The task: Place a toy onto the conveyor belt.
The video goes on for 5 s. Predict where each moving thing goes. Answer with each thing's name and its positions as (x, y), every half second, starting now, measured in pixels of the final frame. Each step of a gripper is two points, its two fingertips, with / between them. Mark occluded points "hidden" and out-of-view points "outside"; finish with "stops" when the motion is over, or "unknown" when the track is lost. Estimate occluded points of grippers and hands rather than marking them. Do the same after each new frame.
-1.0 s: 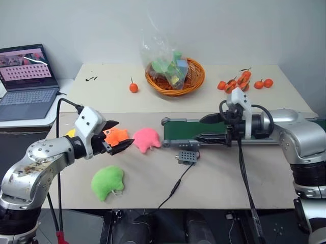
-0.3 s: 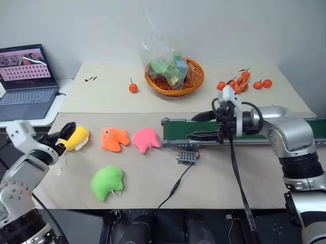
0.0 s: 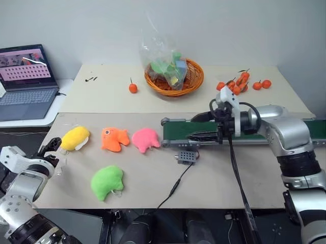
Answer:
yellow plush toy: (75, 138) (75, 138) (81, 133) (80, 126) (75, 135) (76, 134) (76, 134) (84, 127) (100, 113) (116, 100) (152, 109)
left gripper: (58, 156)/(61, 139) (68, 154)/(70, 140) (71, 141)/(71, 131) (62, 119)/(60, 105) (67, 116)/(65, 103) (64, 150)/(62, 134) (69, 144)/(66, 131) (78, 133)/(76, 124) (94, 119)/(95, 114) (110, 104)/(114, 103) (152, 111)/(150, 115)
right gripper: (190, 120)/(186, 137) (194, 117)/(190, 134) (199, 116)/(194, 133) (199, 114)/(194, 131) (198, 114)/(193, 132) (200, 114)/(194, 131) (201, 113)/(196, 130) (202, 113)/(197, 131) (203, 115)/(198, 132) (204, 116)/(198, 133) (204, 117)/(197, 135)

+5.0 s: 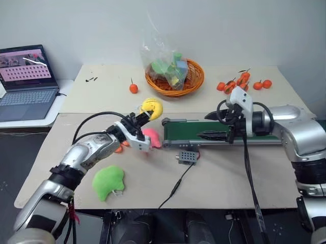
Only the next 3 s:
yellow plush toy: (152, 109) (173, 126) (185, 126) (210, 126) (234, 125) (258, 126) hidden
left gripper: (152, 111)/(150, 115) (173, 128)/(170, 132) (179, 123)/(176, 136) (161, 108)/(168, 130) (144, 106)/(157, 124) (134, 99)/(151, 113) (134, 99)/(151, 113)
right gripper: (204, 117)/(197, 135) (209, 120)/(201, 138) (212, 120)/(204, 137) (210, 119)/(201, 137) (206, 105)/(199, 124) (193, 107)/(187, 125) (190, 108)/(184, 126)

